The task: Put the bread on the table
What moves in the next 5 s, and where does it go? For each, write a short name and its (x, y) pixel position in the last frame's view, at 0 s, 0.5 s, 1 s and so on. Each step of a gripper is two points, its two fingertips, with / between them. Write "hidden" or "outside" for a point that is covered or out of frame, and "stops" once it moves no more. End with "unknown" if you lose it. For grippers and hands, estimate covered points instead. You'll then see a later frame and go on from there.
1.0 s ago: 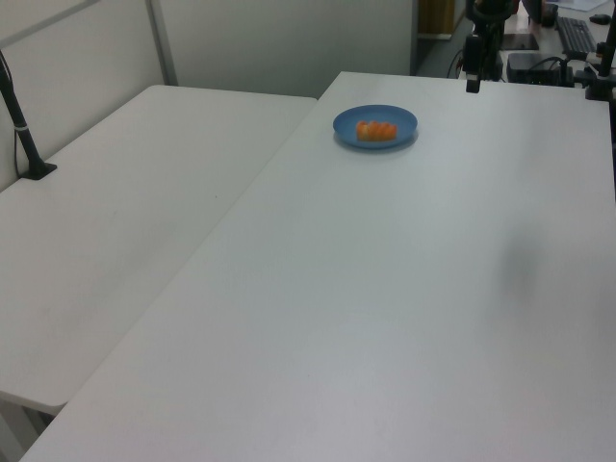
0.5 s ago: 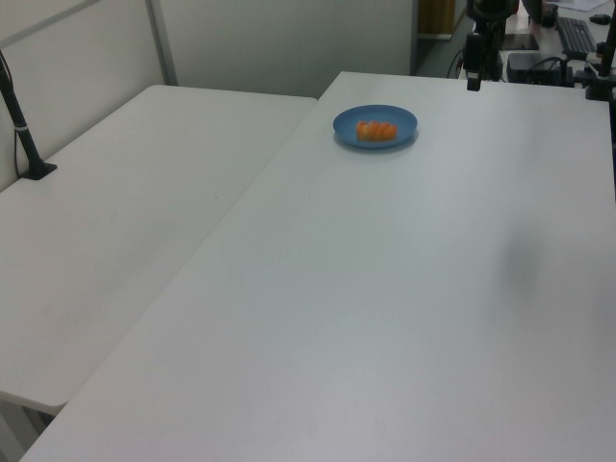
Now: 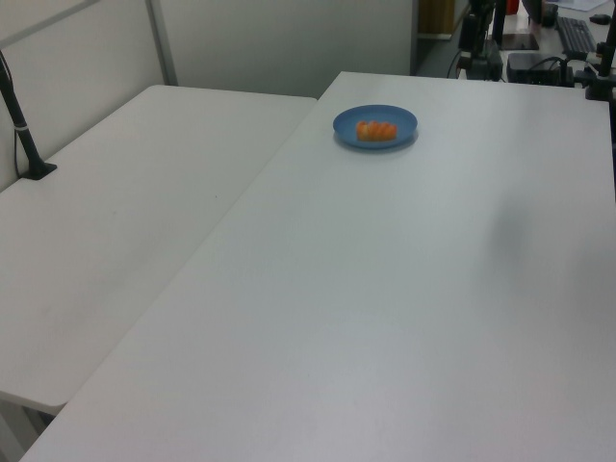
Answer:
orange bread roll: (376, 131) (376, 131) (376, 131) (376, 131) (376, 131) (376, 130) (375, 118) (394, 105) (442, 114) (483, 129) (501, 136)
gripper: (475, 50)/(463, 68) (440, 49)/(425, 66) (415, 69)/(400, 87) (397, 98)/(382, 117) (391, 115)/(378, 133) (387, 123)/(379, 133) (383, 113)/(377, 120) (397, 95)/(392, 101) (454, 109)/(449, 116) (502, 120)/(496, 126) (520, 127)/(513, 138)

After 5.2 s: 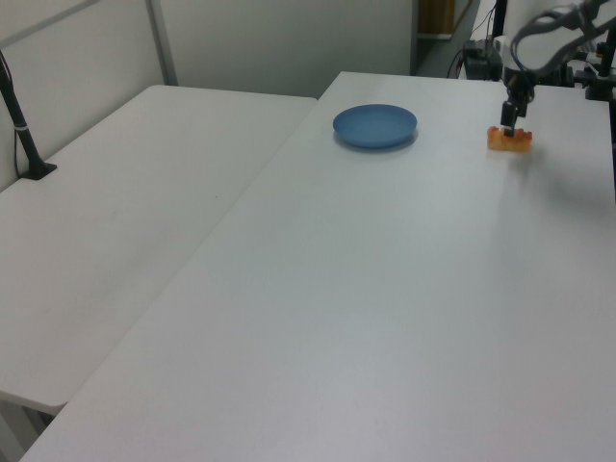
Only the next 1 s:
gripper: (519, 116)/(508, 134) (457, 108)/(445, 130) (450, 99)/(436, 119)

